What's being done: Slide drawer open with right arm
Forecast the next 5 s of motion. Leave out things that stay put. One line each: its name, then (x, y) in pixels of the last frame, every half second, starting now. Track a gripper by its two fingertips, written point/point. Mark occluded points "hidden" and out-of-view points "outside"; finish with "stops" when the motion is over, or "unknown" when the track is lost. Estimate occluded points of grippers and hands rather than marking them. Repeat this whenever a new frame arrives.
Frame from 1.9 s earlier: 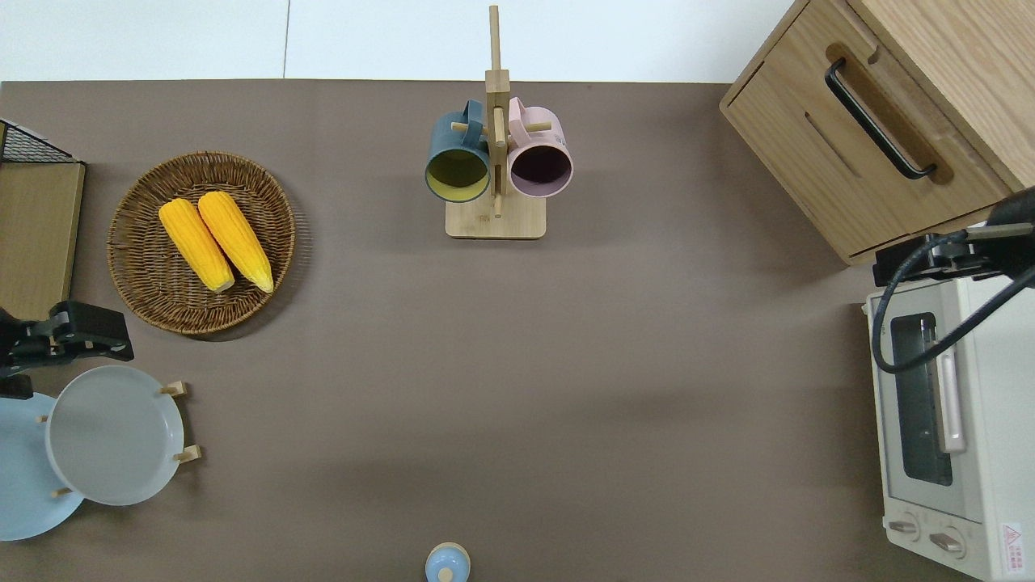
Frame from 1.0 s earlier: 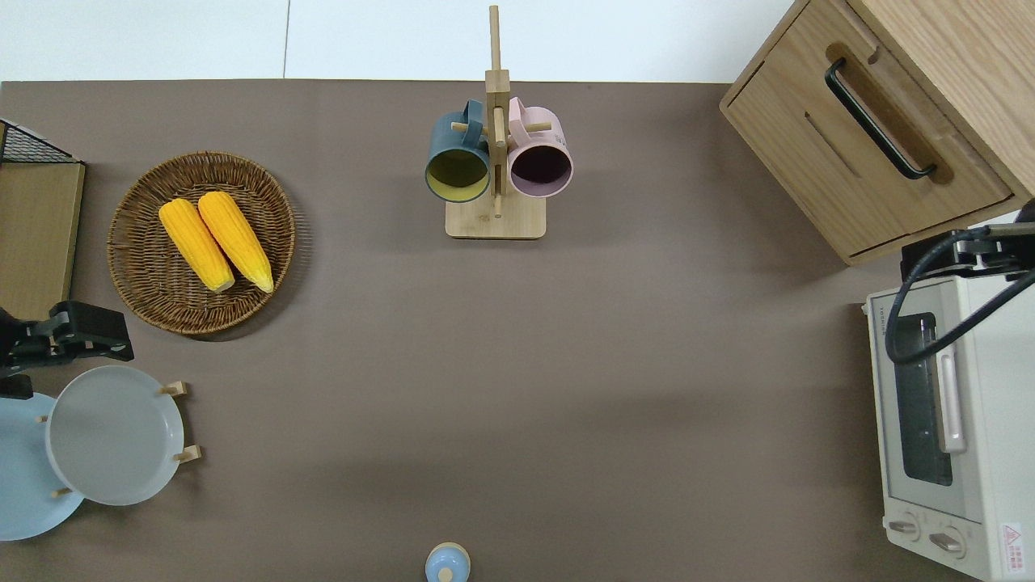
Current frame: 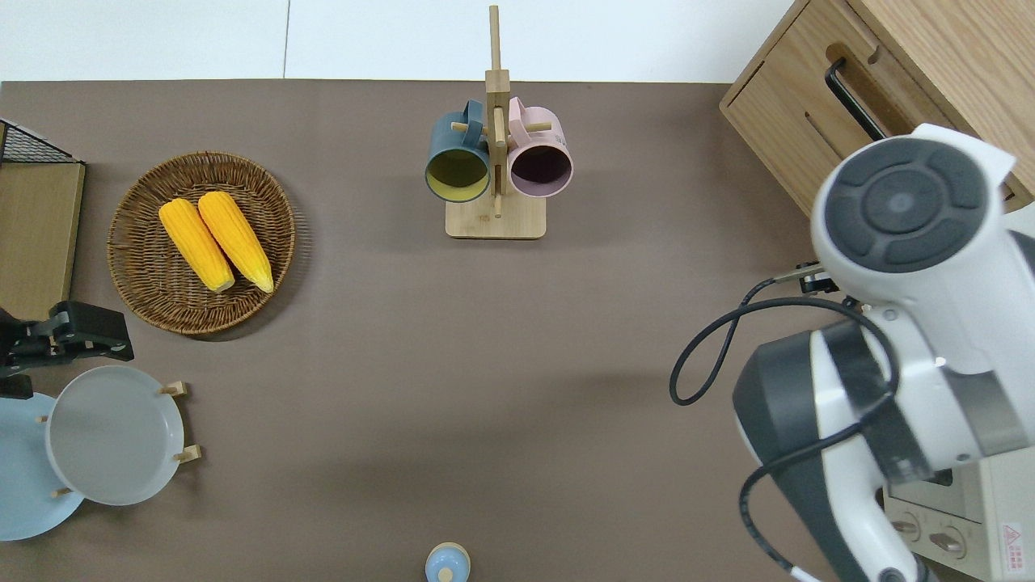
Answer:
wooden drawer with black handle: (954, 78) (954, 78) (954, 78) (954, 78) (954, 78) (954, 78) (954, 78) (954, 78) (954, 78) (953, 78) (926, 94)
robot's right gripper: (942, 260)/(844, 281) (937, 234)/(851, 265) (895, 221)/(826, 252) (882, 198)/(823, 230) (894, 175)/(839, 208) (910, 148)/(855, 184) (918, 125)/(866, 163) (916, 117)/(876, 147) (905, 122)/(887, 136) (898, 126)/(887, 134) (878, 140)/(868, 147)

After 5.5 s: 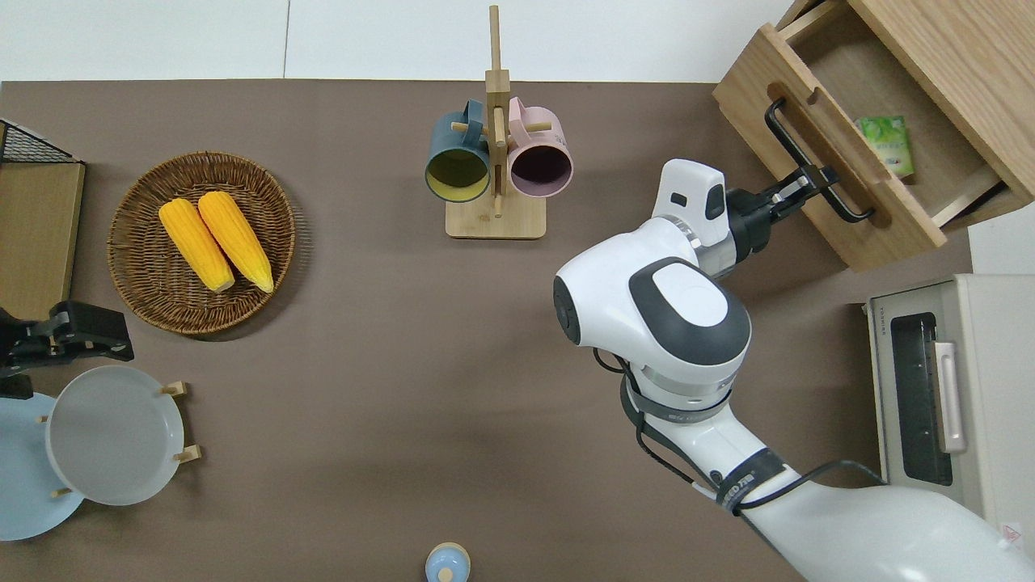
wooden drawer with black handle: (899, 110) (854, 142) (825, 163) (808, 177) (797, 185) stops
small green carton: (883, 147) (839, 179) (809, 202) (791, 218) (781, 228) stops
robot's right gripper: (835, 172)/(825, 179) (785, 210)/(775, 216) (753, 236)/(744, 241) (734, 255)/(725, 261) (722, 265)/(713, 270) (728, 261)/(692, 283) (731, 261)/(684, 289) (720, 274)/(675, 301) (695, 311)/(643, 338) (741, 315)/(657, 333) (833, 323)/(734, 332)

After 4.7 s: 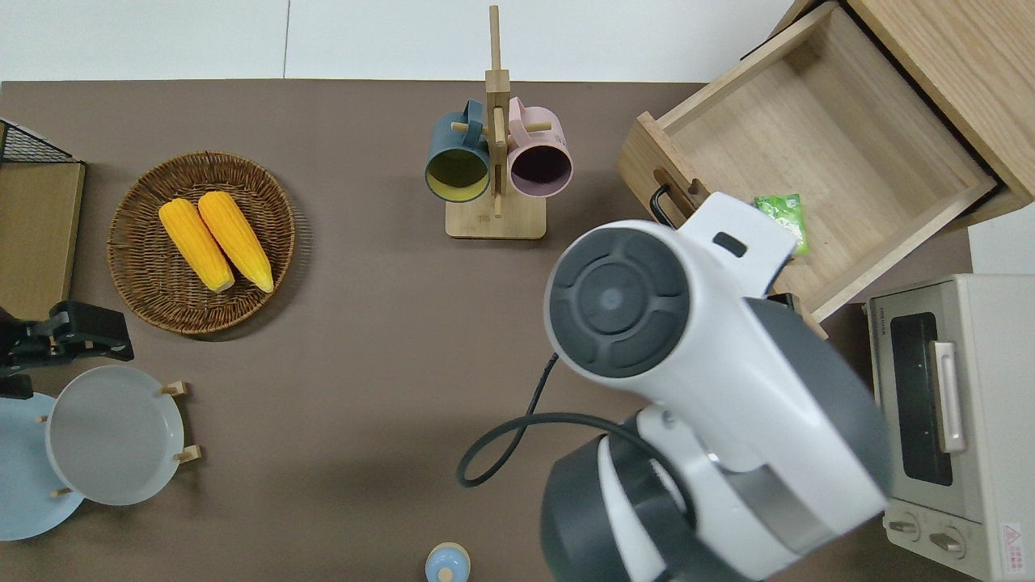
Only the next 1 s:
robot's right gripper: (767, 321)/(677, 334) (891, 329)/(788, 331) (941, 333)/(848, 323)

